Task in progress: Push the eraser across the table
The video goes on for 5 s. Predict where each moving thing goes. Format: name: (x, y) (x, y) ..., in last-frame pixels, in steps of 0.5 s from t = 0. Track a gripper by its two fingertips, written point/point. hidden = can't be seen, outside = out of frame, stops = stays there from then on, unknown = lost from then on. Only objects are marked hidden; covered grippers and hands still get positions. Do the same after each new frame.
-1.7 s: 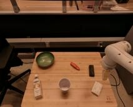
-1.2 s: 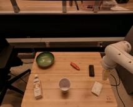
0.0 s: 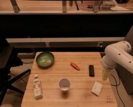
robot's right gripper: (103, 78)/(100, 62) (102, 75)/(99, 61) (102, 73)/(99, 59) (102, 73)/(100, 59) (102, 73)/(100, 59) (101, 71)/(100, 61) (101, 72)/(101, 61) (101, 68)/(101, 65) (101, 68)/(101, 67) (99, 69)/(99, 69) (97, 71)/(97, 71)

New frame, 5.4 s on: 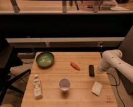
robot's right gripper: (96, 72)/(96, 71) (95, 73)/(95, 72) (91, 73)/(91, 72) (91, 72)/(91, 71) (89, 70)/(89, 69) (90, 70)/(89, 69) (89, 69)/(89, 68) (88, 69)/(88, 68) (87, 68)/(87, 67) (85, 68)/(85, 67) (86, 66)/(85, 66)

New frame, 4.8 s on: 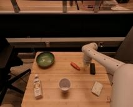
robot's right gripper: (84, 67)/(84, 66) (85, 66)/(85, 65) (86, 65)/(86, 65) (90, 65)/(90, 64) (92, 66)/(92, 65) (93, 66)/(93, 65) (93, 66)/(93, 66) (93, 66)/(93, 66) stops

